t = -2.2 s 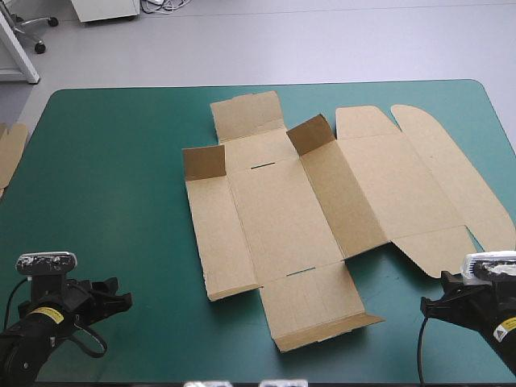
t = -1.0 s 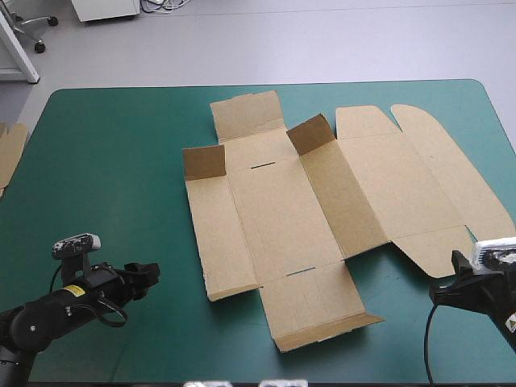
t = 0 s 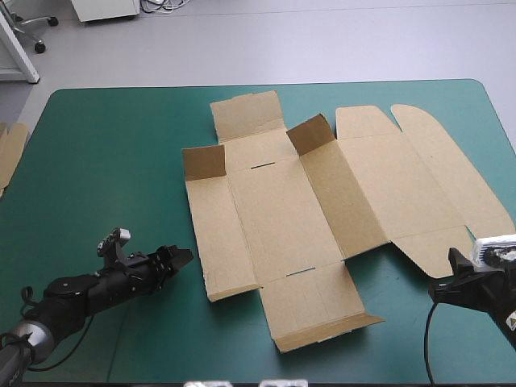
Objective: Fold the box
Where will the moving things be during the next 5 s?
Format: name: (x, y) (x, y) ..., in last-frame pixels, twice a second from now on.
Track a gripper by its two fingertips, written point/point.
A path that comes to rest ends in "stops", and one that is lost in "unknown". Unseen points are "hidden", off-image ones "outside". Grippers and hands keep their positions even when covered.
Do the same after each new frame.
brown cardboard box: (335, 210) (335, 210) (335, 210) (336, 210) (337, 210) (343, 212) (351, 226) (332, 231) (302, 231) (268, 234) (232, 245)
left gripper: (191, 252)/(189, 259) (193, 253)/(192, 260) (196, 254)/(195, 260) (216, 247)/(212, 257) (228, 238)/(223, 246) (230, 227)/(228, 231) (231, 212)/(228, 216) (213, 186)/(210, 189) (201, 159)/(197, 159) (197, 136)/(195, 133) (206, 134)/(205, 129)

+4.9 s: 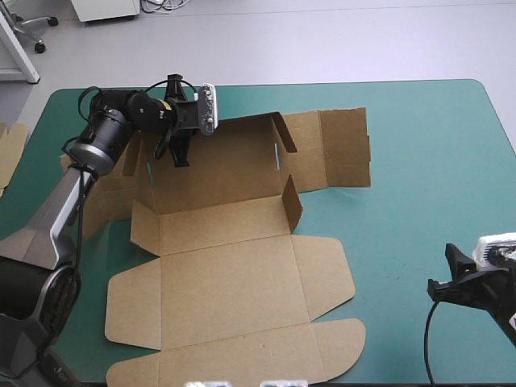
brown cardboard box: (229, 242) (242, 253) (235, 258) (236, 258) (242, 258) (251, 258) (259, 260) (263, 261) (261, 262) stops
left gripper: (202, 129)/(200, 125) (219, 146)/(218, 142) (215, 159)/(214, 154) (221, 164)/(220, 159) (227, 166)/(226, 162) (232, 167)/(231, 162) (241, 165)/(240, 160) (247, 164)/(247, 159) stops
right gripper: (448, 244)/(481, 241) (457, 239)/(489, 235) (451, 202)/(481, 200) (432, 173)/(454, 159) (415, 141)/(427, 116) (399, 115)/(413, 96) (380, 120)/(395, 102) (363, 129)/(378, 112) (364, 155)/(369, 139) (355, 176)/(362, 167) (349, 193)/(359, 184)

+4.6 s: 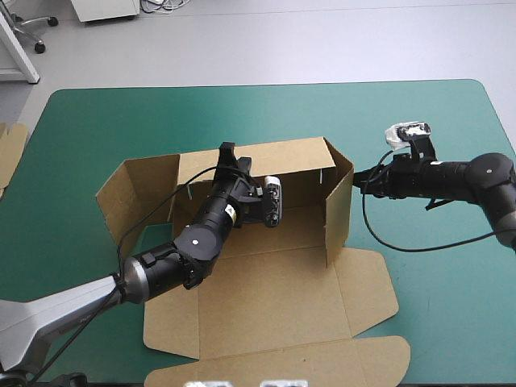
right gripper: (352, 180)/(360, 173) (348, 196)/(358, 188) (346, 204)/(361, 192) (340, 207)/(360, 192) (326, 214)/(348, 198) (323, 219)/(344, 203) (344, 209)/(366, 193) (402, 155)/(430, 150) (418, 143)/(432, 121) (382, 148)/(394, 128) (363, 165)/(368, 147)

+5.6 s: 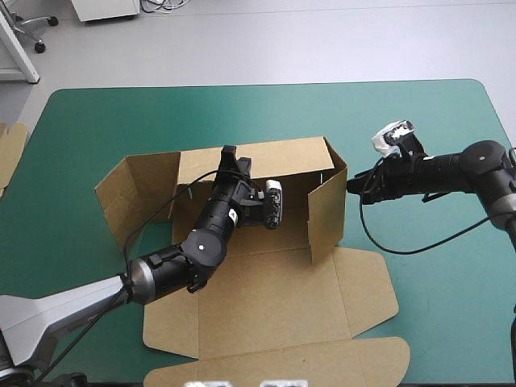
brown cardboard box: (257, 263) (257, 263) (257, 263) (256, 263) (258, 259) (261, 254) (271, 251) (272, 250) (273, 250) (276, 252) (279, 254)
left gripper: (249, 164)/(248, 159) (249, 164)/(248, 159) (249, 164)/(248, 159) (248, 164)/(248, 159) (248, 160)/(248, 155) (250, 155)/(250, 150) (260, 152)/(259, 147) (263, 151)/(262, 146) (266, 154)/(265, 142) (286, 160)/(284, 142) (303, 160)/(300, 137)
right gripper: (347, 187)/(356, 175) (339, 196)/(353, 181) (326, 200)/(344, 184) (314, 204)/(335, 188) (315, 197)/(336, 181) (315, 186)/(337, 171) (317, 169)/(339, 158) (323, 165)/(339, 158) (328, 162)/(338, 159) (324, 164)/(333, 161) (321, 167)/(331, 163)

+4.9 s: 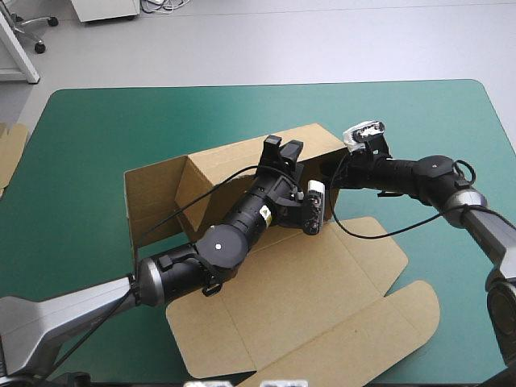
brown cardboard box: (279, 254) (279, 253) (281, 251) (294, 248) (306, 248) (325, 249) (332, 252) (332, 251) (333, 244) stops
left gripper: (302, 164)/(300, 142) (302, 140)/(295, 115) (287, 78)/(272, 52) (190, 28)/(163, 8) (84, 47)/(40, 37) (36, 102)/(4, 98) (63, 163)/(36, 161) (81, 182)/(56, 181) (86, 185)/(61, 184) stops
right gripper: (320, 167)/(330, 164) (324, 165)/(333, 162) (330, 162)/(338, 159) (340, 157)/(348, 155) (356, 154)/(364, 151) (376, 151)/(384, 148) (384, 153)/(392, 151) (379, 153)/(389, 151) (371, 137)/(395, 134) (378, 140)/(406, 137) (389, 158)/(417, 155)

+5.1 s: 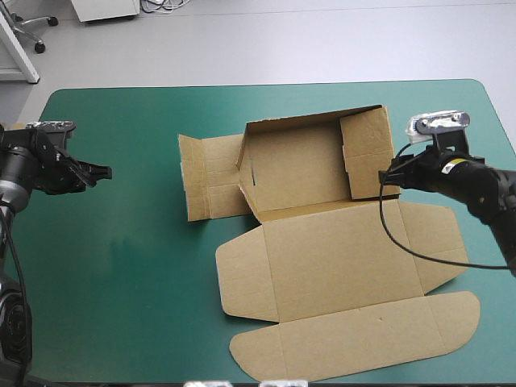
brown cardboard box: (332, 243) (332, 243) (329, 244) (325, 256) (331, 269) (329, 267) (328, 265) (328, 265) (328, 265) (319, 221) (310, 178)
left gripper: (86, 185)/(61, 184) (87, 185)/(62, 184) (87, 185)/(62, 184) (87, 185)/(62, 185) (88, 185)/(63, 185) (89, 185)/(64, 185) (90, 185)/(65, 185) (89, 185)/(64, 185) (89, 185)/(64, 185) (86, 177)/(64, 180) (83, 169)/(63, 175)
right gripper: (392, 162)/(419, 159) (378, 172)/(405, 169) (375, 174)/(395, 170) (380, 185)/(390, 182) (385, 195)/(396, 191) (381, 185)/(400, 181) (374, 178)/(401, 172) (359, 179)/(388, 172) (365, 187)/(385, 181) (374, 145)/(389, 141) (383, 104)/(393, 101)

